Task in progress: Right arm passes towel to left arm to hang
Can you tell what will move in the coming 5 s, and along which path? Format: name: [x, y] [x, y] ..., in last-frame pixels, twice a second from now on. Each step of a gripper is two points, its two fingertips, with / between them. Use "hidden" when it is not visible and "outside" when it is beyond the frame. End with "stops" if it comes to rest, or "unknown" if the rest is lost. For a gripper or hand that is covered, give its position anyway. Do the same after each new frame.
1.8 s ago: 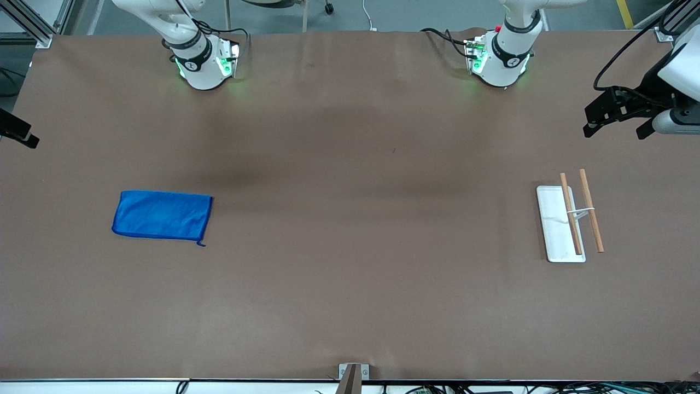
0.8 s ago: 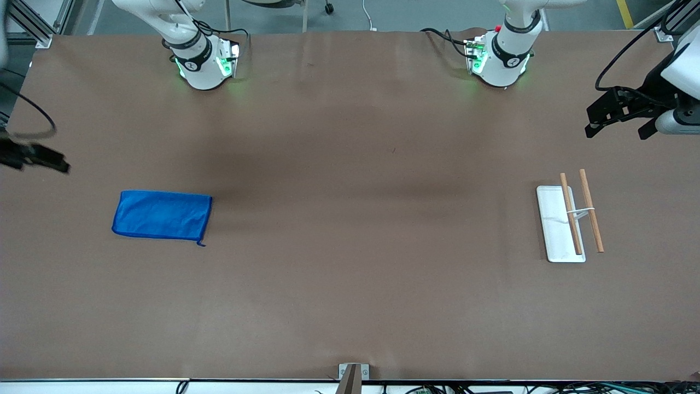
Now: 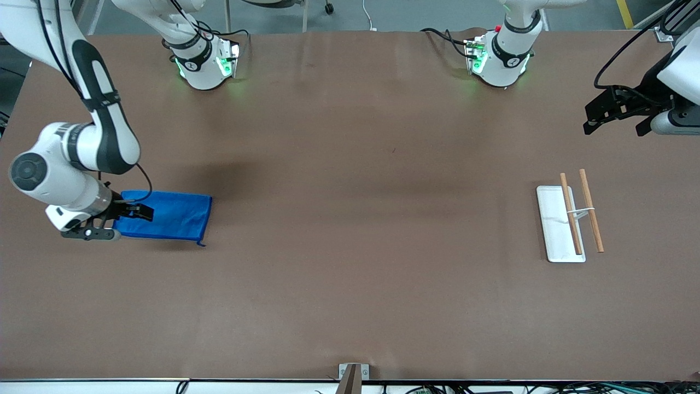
blue towel: [162, 216] [162, 216] [162, 216] [163, 216] [165, 217] [213, 206] [266, 194] [319, 182] [354, 158] [382, 135] [391, 126]
robot's left gripper: [587, 131]/[635, 132] [590, 131]/[638, 132] [591, 132]/[639, 133] [591, 132]/[639, 133] [591, 133]/[638, 134] [588, 135]/[634, 136] [582, 142]/[627, 143] [547, 140]/[591, 145] [499, 123]/[531, 137] [493, 99]/[500, 120] [490, 97]/[480, 118]
robot's right gripper: [119, 216]/[149, 218] [133, 221]/[162, 222] [140, 221]/[167, 222] [150, 222]/[161, 222] [155, 218]/[156, 218] [174, 216]/[176, 216] [238, 210]/[239, 210] [313, 183]/[314, 182] [366, 147]/[367, 146] [383, 132]/[383, 132] [393, 122]/[394, 122]

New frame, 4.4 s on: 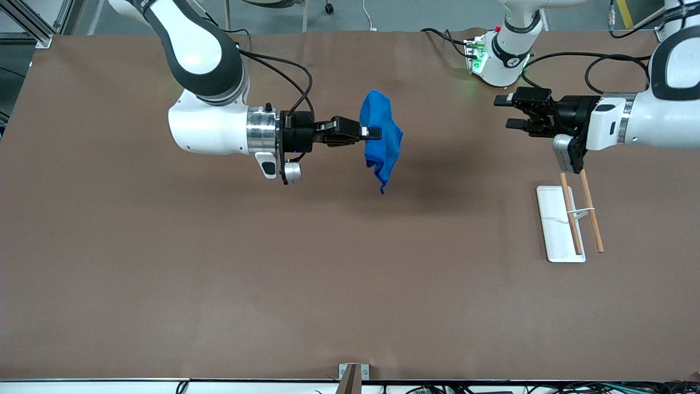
blue towel: [381, 137] [389, 128] [398, 118] [407, 109] [408, 108] [408, 108] [409, 109] [413, 111] [439, 135] [471, 164] [505, 186]
robot's left gripper: [495, 102]/[507, 122] [489, 96]/[481, 117] [477, 114]/[464, 133] [450, 119]/[439, 135] [432, 115]/[424, 131] [431, 112]/[423, 127] [423, 112]/[419, 120] [427, 120]/[427, 120] [438, 124]/[438, 125] [477, 140]/[478, 141] [555, 161]/[556, 162]
robot's right gripper: [381, 134]/[381, 134] [391, 124]/[391, 124] [403, 114]/[403, 114] [411, 106]/[411, 106] [411, 106]/[411, 106] [411, 106]/[411, 106] [411, 106]/[411, 106] [411, 106]/[411, 106] [401, 120]/[404, 116] [321, 175]/[339, 169] [202, 208]/[229, 207]

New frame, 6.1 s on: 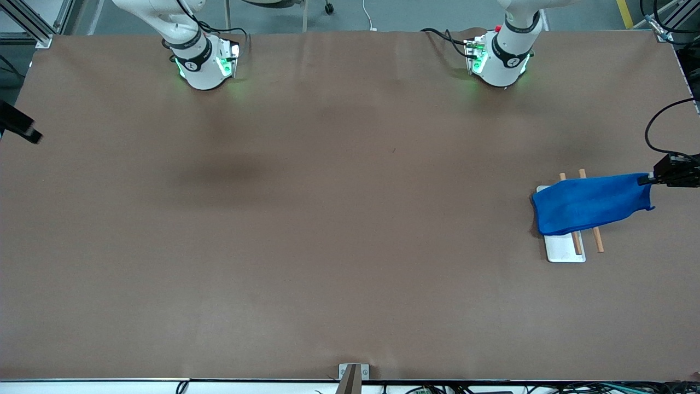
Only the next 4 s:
blue towel: [590, 204] [583, 203] [576, 203] [570, 202] stops
robot's left gripper: [639, 183]/[639, 183] [645, 181]/[647, 182] [658, 188]/[679, 194] [648, 181]/[689, 184] [628, 146]/[674, 150] [629, 123]/[679, 127] [627, 119]/[674, 121] stops
robot's right gripper: outside/[38, 140] outside/[17, 131] stops

